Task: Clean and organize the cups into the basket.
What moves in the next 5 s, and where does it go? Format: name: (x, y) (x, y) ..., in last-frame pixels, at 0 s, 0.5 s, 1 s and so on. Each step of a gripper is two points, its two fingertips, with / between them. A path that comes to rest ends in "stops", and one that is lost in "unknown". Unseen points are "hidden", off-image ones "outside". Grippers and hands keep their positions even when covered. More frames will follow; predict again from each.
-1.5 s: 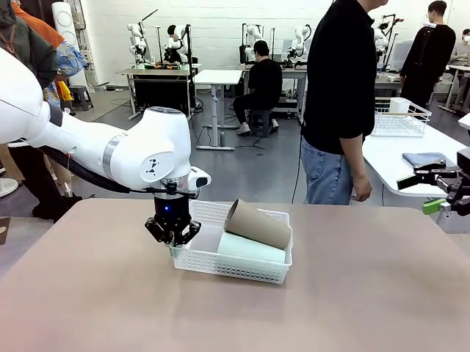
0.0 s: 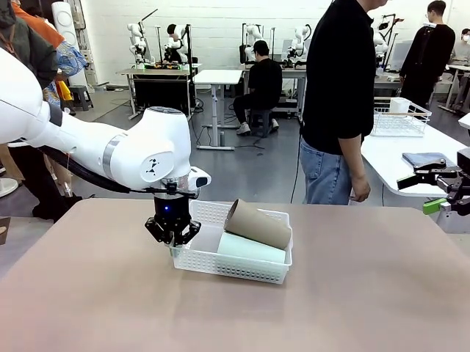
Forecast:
white plastic basket: (232, 243) (202, 241) (171, 239) (159, 238) (159, 238) (159, 238) (159, 238) (158, 238) (151, 239) (131, 240) (110, 240)
brown cup: (257, 224) (229, 224) (201, 223) (188, 222) (189, 222) (189, 222) (189, 222) (188, 222) (181, 223) (159, 222) (137, 222)
mint green cup: (250, 254) (221, 253) (192, 253) (180, 252) (181, 252) (181, 252) (181, 252) (179, 252) (170, 252) (148, 252) (126, 252)
robot's left gripper: (176, 255)/(175, 255) (166, 255)/(164, 255) (109, 246)/(107, 246) (96, 246)/(94, 246) (98, 247)/(96, 246) (98, 247)/(96, 246) (98, 247)/(96, 246) (98, 247)/(96, 246) (88, 245)/(86, 244) (40, 238)/(38, 238) (33, 253)/(31, 253)
robot's right gripper: (399, 187)/(421, 209) (407, 197)/(428, 210) (455, 208)/(466, 201) outside outside outside outside stops

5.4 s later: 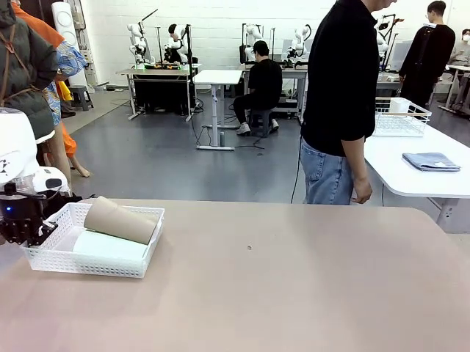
robot's left gripper: (41, 256)/(25, 254) (45, 257)/(27, 255) (52, 252)/(19, 248) (53, 251)/(18, 246) (43, 243)/(0, 240) (33, 212)/outside (31, 213)/outside (32, 212)/outside outside outside outside

